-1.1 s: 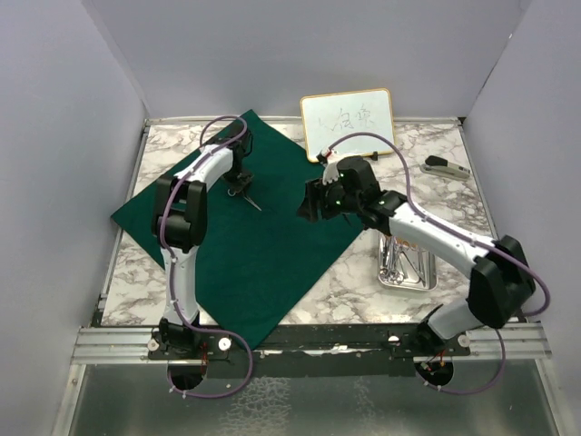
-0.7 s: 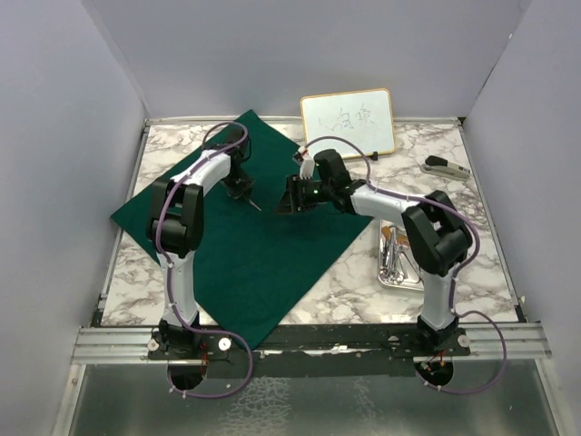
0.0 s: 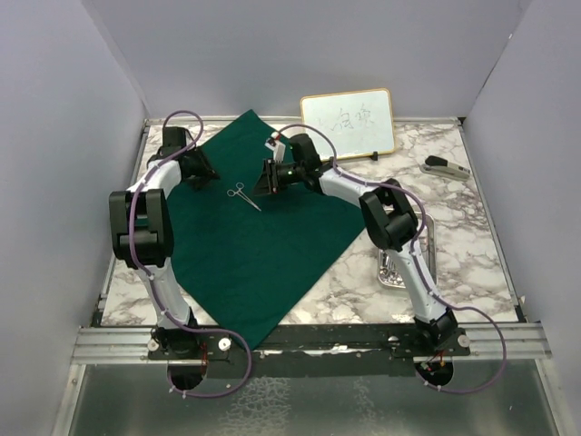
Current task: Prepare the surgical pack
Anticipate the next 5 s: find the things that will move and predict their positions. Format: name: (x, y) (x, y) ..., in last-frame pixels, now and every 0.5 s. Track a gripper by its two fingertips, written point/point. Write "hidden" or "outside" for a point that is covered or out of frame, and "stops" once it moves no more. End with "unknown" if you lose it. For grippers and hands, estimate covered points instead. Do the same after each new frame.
steel ring-handled forceps: (244, 196) (245, 196) (248, 198) (253, 200) (257, 200) (259, 199) (261, 199) (291, 208) (343, 223) (386, 240) (392, 250)
robot's left gripper: (212, 183)/(220, 177) (223, 186)/(230, 180) (230, 190)/(237, 184) (238, 197)/(244, 190) (242, 197)/(246, 190) (248, 193)/(251, 187) (250, 187)/(251, 184) (252, 182)/(252, 182) (318, 194)/(318, 194) (409, 225)/(409, 225) (408, 234)/(410, 234)
robot's right gripper: (250, 196)/(253, 196) (245, 203)/(248, 203) (246, 205)/(249, 205) (246, 205)/(248, 206) (255, 201)/(258, 201) (257, 197)/(261, 197) (257, 197)/(260, 197) (263, 185)/(268, 185) (332, 152)/(344, 146) (397, 163)/(414, 153) (401, 174)/(419, 165)

